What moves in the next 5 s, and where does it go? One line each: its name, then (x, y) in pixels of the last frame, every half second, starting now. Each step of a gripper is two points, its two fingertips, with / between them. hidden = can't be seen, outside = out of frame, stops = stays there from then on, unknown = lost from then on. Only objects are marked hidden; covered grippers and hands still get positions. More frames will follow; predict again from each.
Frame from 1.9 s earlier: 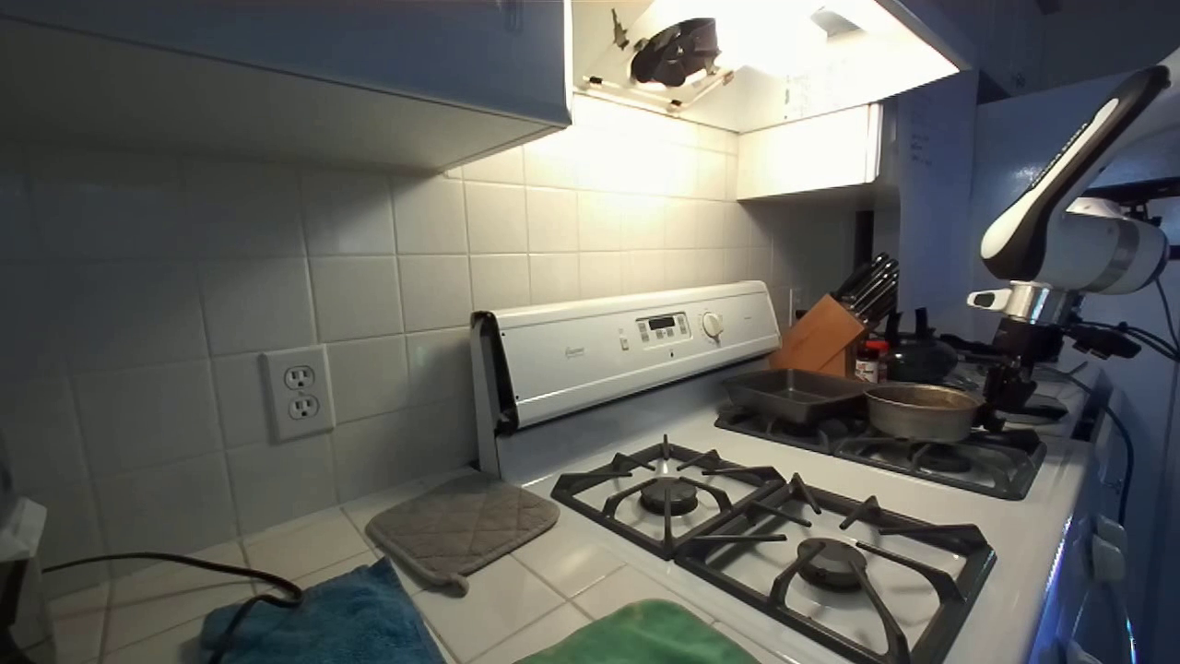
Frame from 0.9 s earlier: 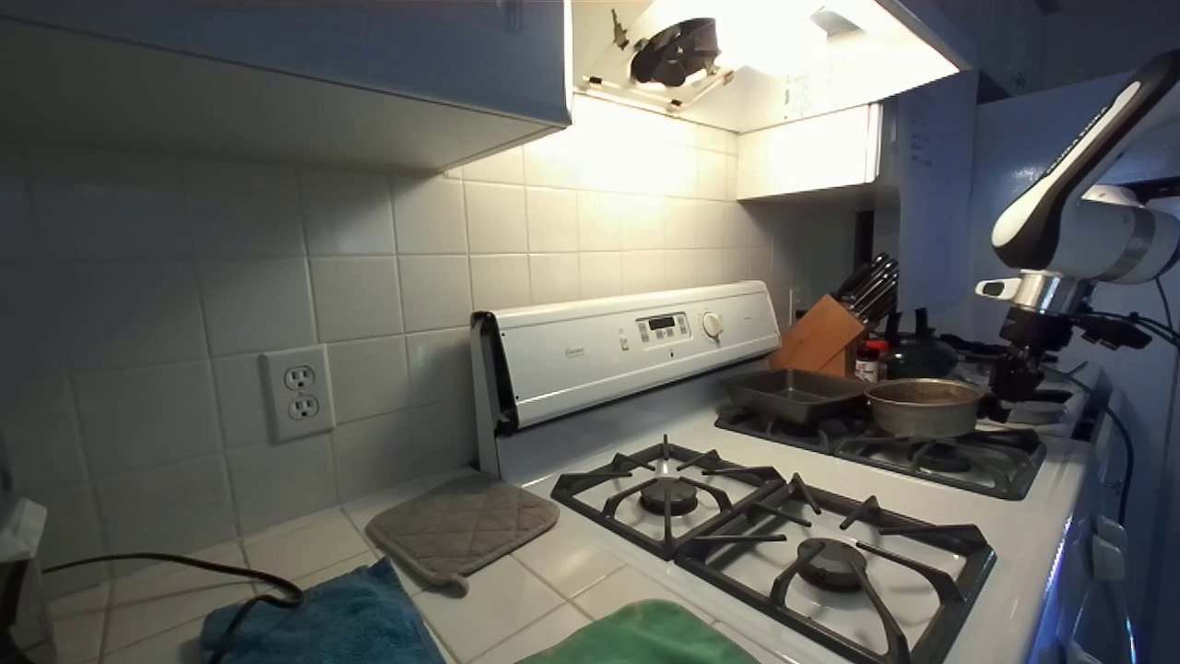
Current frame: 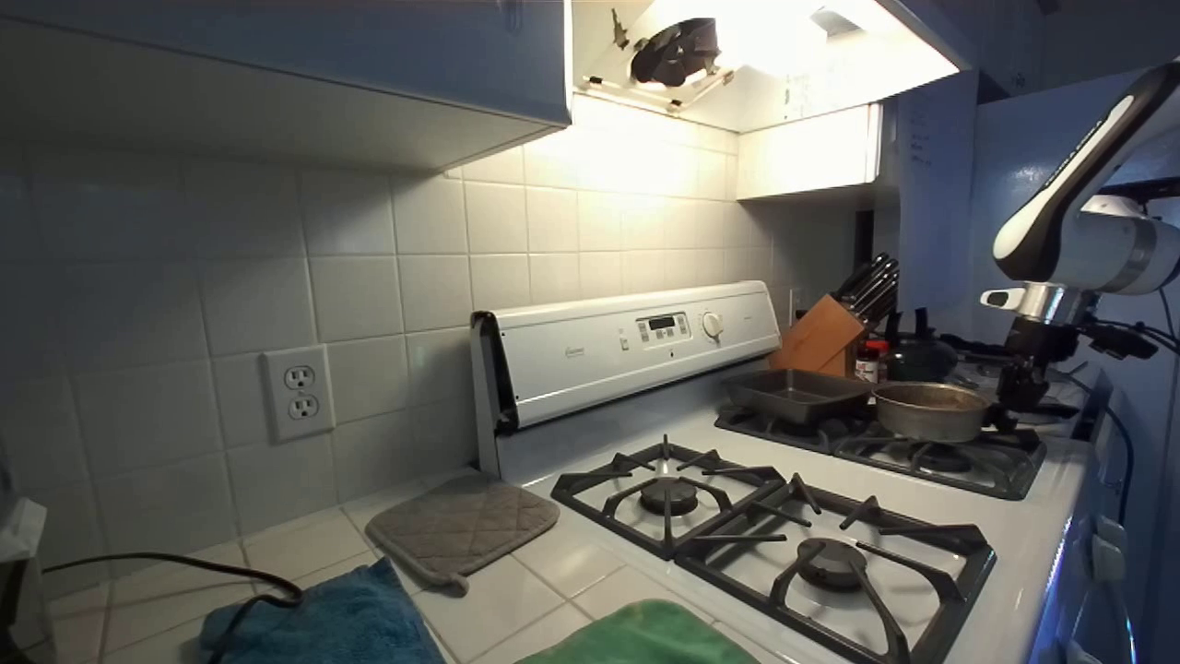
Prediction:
metal saucepan with black handle: (940, 411) (940, 411) (940, 411) (940, 411) (938, 409) (940, 408) (948, 402) (947, 391) (946, 379) (934, 361) (909, 337)
gripper: (1002, 427)/(1006, 432) (1000, 426)/(1006, 434) (996, 415)/(1004, 430) (991, 422)/(993, 430) (989, 424)/(990, 429) (991, 426)/(993, 430) (998, 418)/(1001, 422) (1005, 407)/(1010, 412) (1000, 393)/(1006, 398) (990, 371)/(994, 375) (958, 348)/(958, 351)

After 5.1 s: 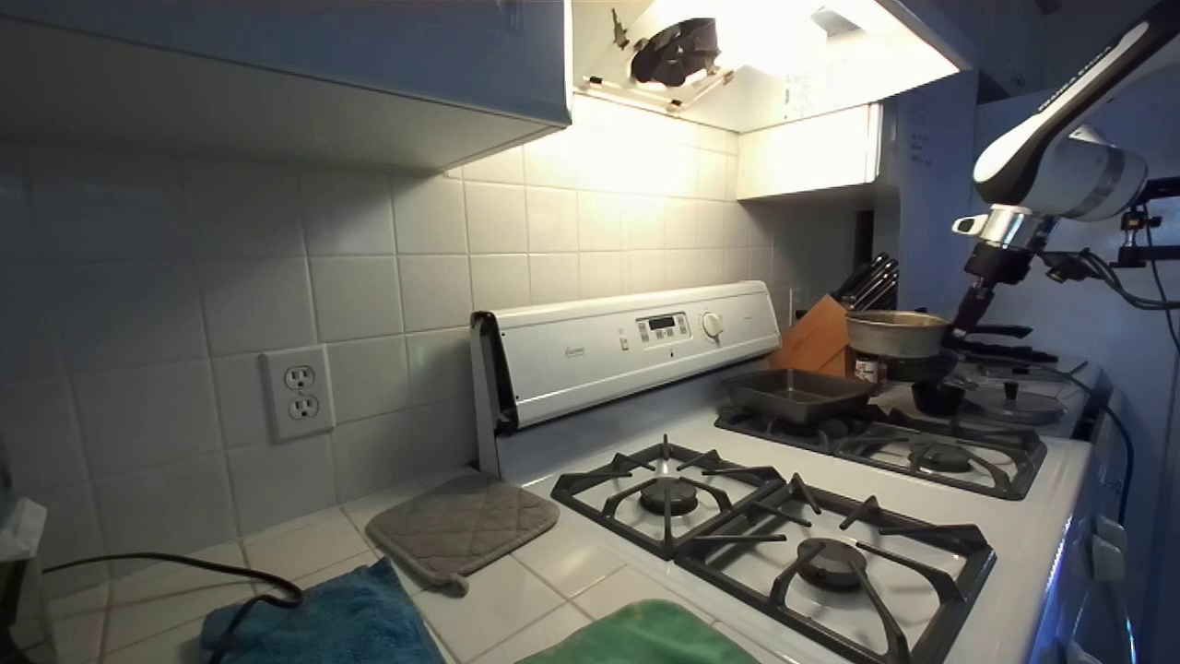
metal saucepan with black handle: (905, 334) (880, 339) (855, 345) (849, 335) (842, 326) (832, 322) (824, 317) (817, 310) (811, 303) stops
gripper: (953, 347)/(952, 350) (921, 355)/(918, 360) (899, 351)/(895, 358) (884, 342)/(881, 351) (880, 329)/(878, 340) (872, 320)/(870, 332) (862, 318)/(861, 330) (856, 309)/(854, 322) (849, 302)/(848, 316) (845, 298)/(844, 312) (843, 293)/(842, 307)

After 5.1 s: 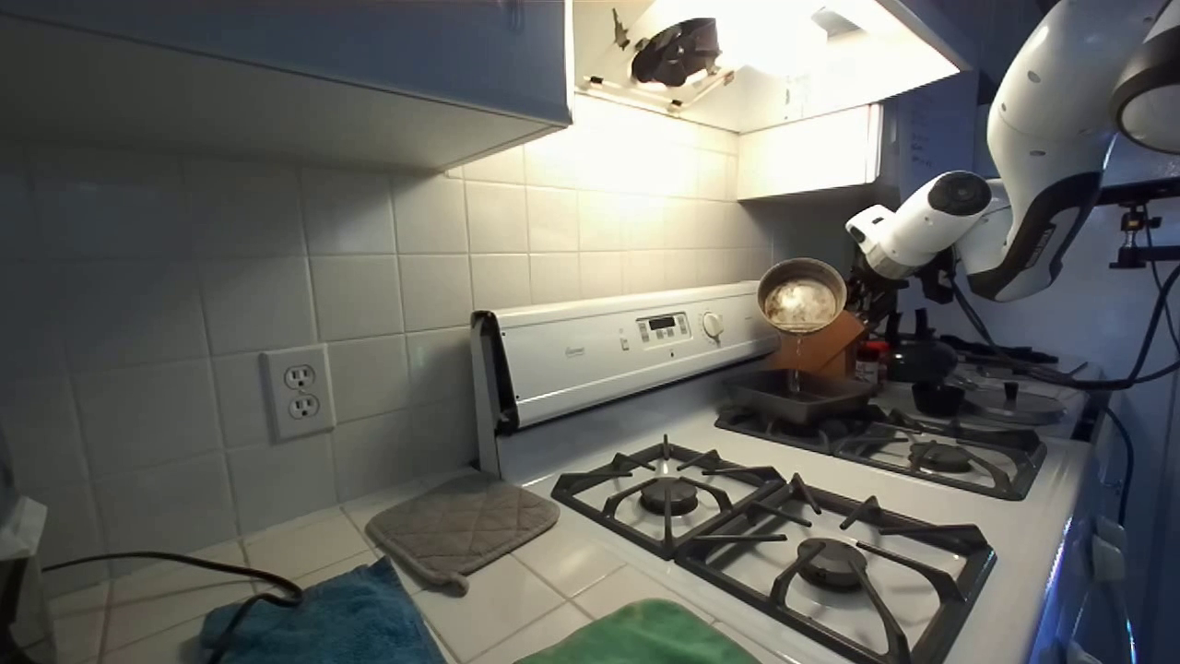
metal saucepan with black handle: (808, 295) (810, 294) (813, 294) (814, 295) (813, 293) (815, 293) (818, 298) (826, 303) (846, 310) (870, 315) (889, 331)
gripper: (844, 294)/(843, 308) (846, 294)/(845, 309) (851, 291)/(849, 306) (851, 294)/(848, 309) (850, 293)/(847, 307) (851, 292)/(847, 306) (856, 301)/(852, 316) (867, 308)/(862, 321) (888, 314)/(882, 325) (913, 324)/(907, 334) (931, 341)/(926, 350)

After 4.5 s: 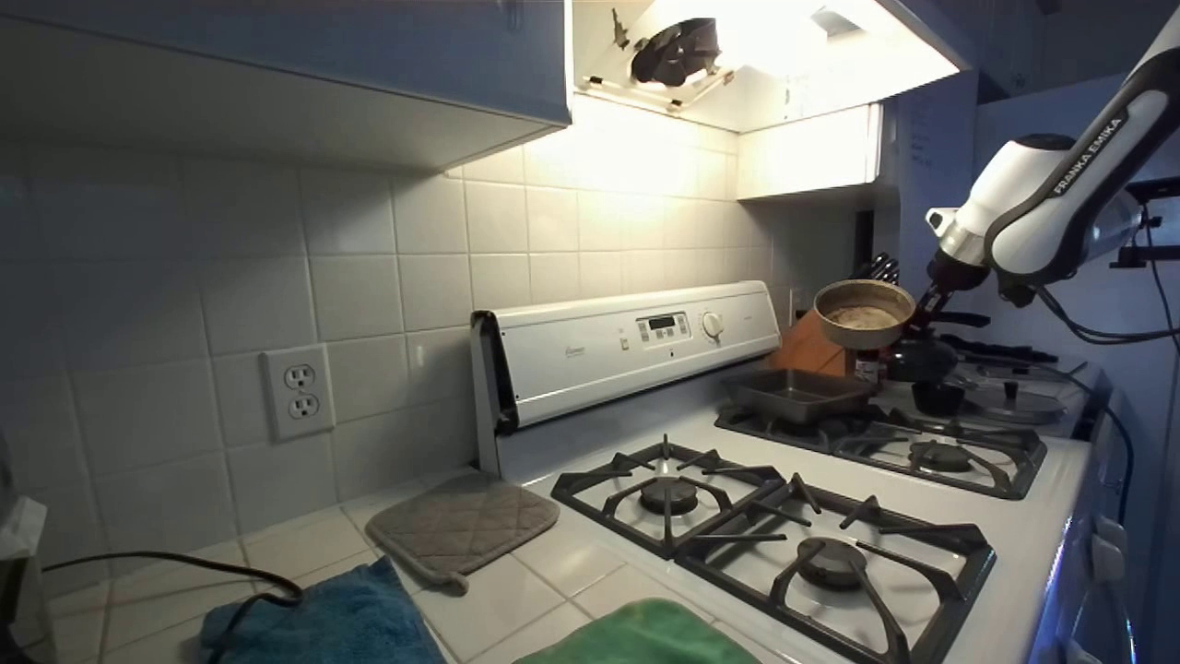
metal saucepan with black handle: (872, 315) (891, 332) (909, 349) (933, 355) (957, 365) (959, 372) (962, 382) (966, 394) (966, 404) (961, 406) (957, 409)
gripper: (914, 325)/(908, 335) (932, 342)/(927, 351) (954, 359)/(950, 367) (981, 368)/(979, 376) (1008, 375)/(1009, 383) (1011, 384)/(1012, 391) (1014, 393)/(1015, 400) (1020, 405)/(1020, 411) (1021, 415)/(1021, 421) (1017, 418)/(1015, 424) (1013, 423)/(1010, 428)

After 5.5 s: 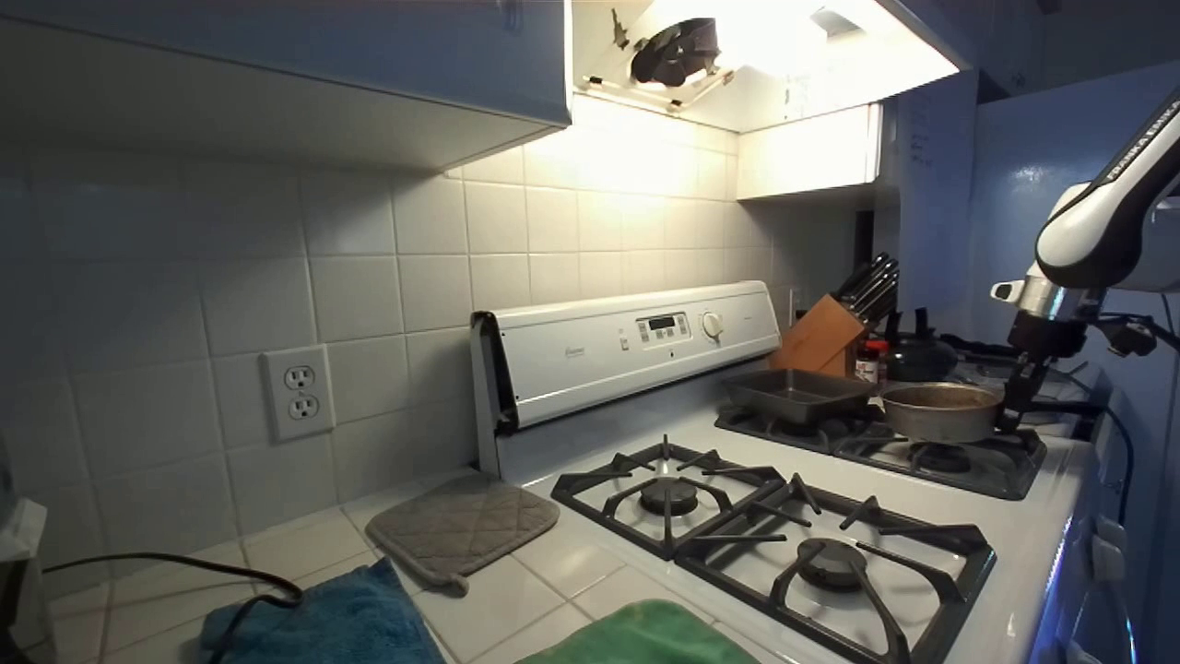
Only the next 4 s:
gripper: (1009, 424)/(1006, 430) (1006, 425)/(1003, 430) (1006, 425)/(1002, 431) (1006, 418)/(998, 429) (1004, 408)/(993, 422) (1003, 405)/(994, 418) (1007, 388)/(1003, 402) (1012, 368)/(1009, 380) (1007, 348)/(1004, 359)

